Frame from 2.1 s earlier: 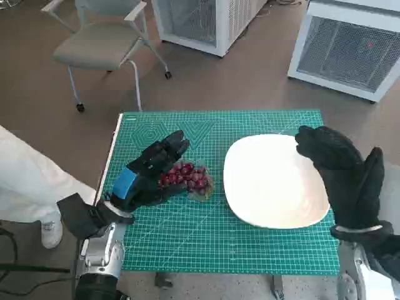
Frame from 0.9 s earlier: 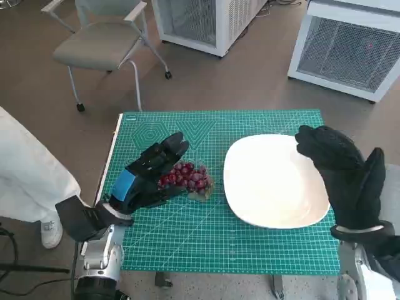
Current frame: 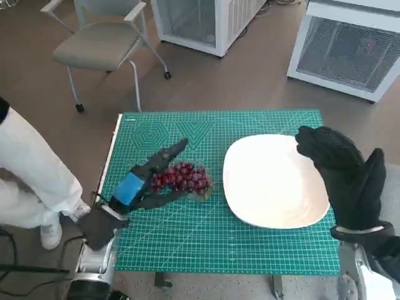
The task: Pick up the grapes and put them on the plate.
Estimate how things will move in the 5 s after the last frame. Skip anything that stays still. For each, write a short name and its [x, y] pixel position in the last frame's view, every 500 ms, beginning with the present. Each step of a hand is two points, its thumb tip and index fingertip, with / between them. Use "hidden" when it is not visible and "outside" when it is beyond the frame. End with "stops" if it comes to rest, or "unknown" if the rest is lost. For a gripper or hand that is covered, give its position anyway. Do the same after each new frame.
bunch of red grapes: [185, 179] [185, 179] [185, 179] [185, 179] [185, 179] [185, 179] [186, 180] [187, 181] [188, 181] [189, 178] [189, 170]
left black-gloved robot hand: [186, 193]/[186, 141] [174, 197]/[184, 141] [177, 201]/[192, 147] [182, 198]/[198, 147] [185, 197]/[198, 151] [187, 196]/[199, 154] [187, 194]/[200, 159] [186, 190]/[200, 165] [186, 188]/[200, 168] [185, 184]/[199, 165] [184, 176]/[200, 153]

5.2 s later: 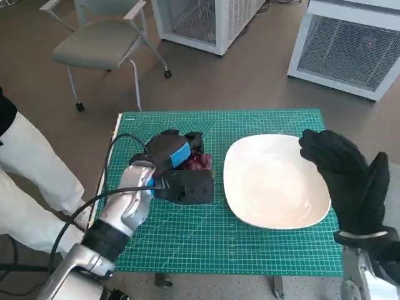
bunch of red grapes: [189, 166] [188, 158] [197, 158] [235, 161] [275, 160] [282, 162] [283, 166] [283, 179] [283, 193] stops
left black-gloved robot hand: [183, 172]/[201, 148] [178, 165]/[201, 139] [185, 166]/[210, 139] [222, 166]/[250, 140] [260, 161]/[293, 139] [267, 163]/[300, 143] [269, 161]/[303, 137] [273, 160]/[308, 126] [276, 159]/[314, 115] [258, 146]/[271, 91] [216, 152]/[212, 95]
right black-gloved robot hand: [383, 154]/[306, 133] [382, 154]/[306, 133] [382, 155]/[306, 133] [387, 157]/[309, 134] [396, 165]/[317, 136] [399, 172]/[326, 138] [399, 175]/[329, 138] [399, 175]/[329, 138] [399, 176]/[329, 138] [399, 172]/[327, 137] [399, 169]/[324, 136]

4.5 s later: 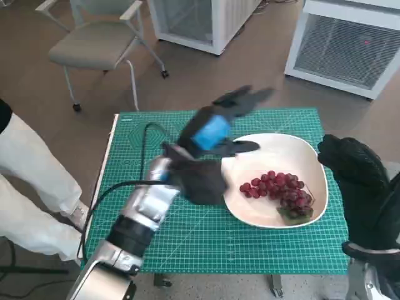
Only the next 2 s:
left black-gloved robot hand: [258, 146]/[271, 91] [216, 152]/[212, 95] [204, 159]/[202, 109] [192, 166]/[192, 122] [185, 170]/[186, 131]
right black-gloved robot hand: [399, 172]/[327, 137] [399, 169]/[324, 136] [397, 165]/[321, 136] [395, 161]/[317, 135] [394, 159]/[314, 134]

